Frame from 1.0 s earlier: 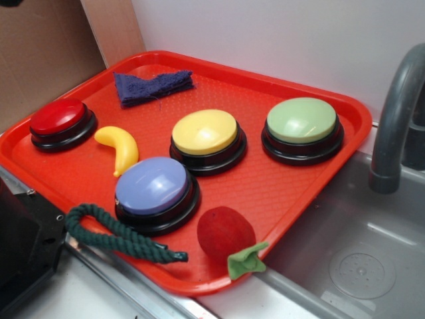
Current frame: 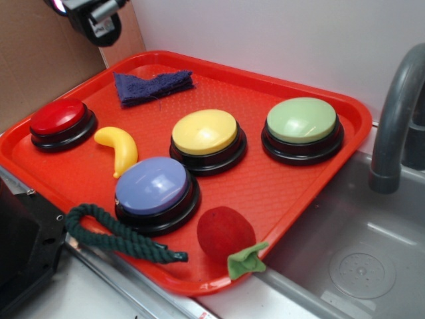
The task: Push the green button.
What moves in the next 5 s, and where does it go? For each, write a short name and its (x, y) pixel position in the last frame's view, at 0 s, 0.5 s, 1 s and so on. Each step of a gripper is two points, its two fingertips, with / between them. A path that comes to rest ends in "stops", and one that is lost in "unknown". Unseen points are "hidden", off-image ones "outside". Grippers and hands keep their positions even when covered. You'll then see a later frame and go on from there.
robot's right gripper: (75, 6)/(104, 26) (149, 37)/(175, 64) (233, 71)/(258, 99) (270, 95)/(305, 120) (285, 96)/(319, 123) (275, 99)/(307, 127) (279, 89)/(311, 116) (287, 112)/(317, 139) (273, 102)/(302, 130) (261, 60)/(293, 83) (245, 43)/(276, 65)

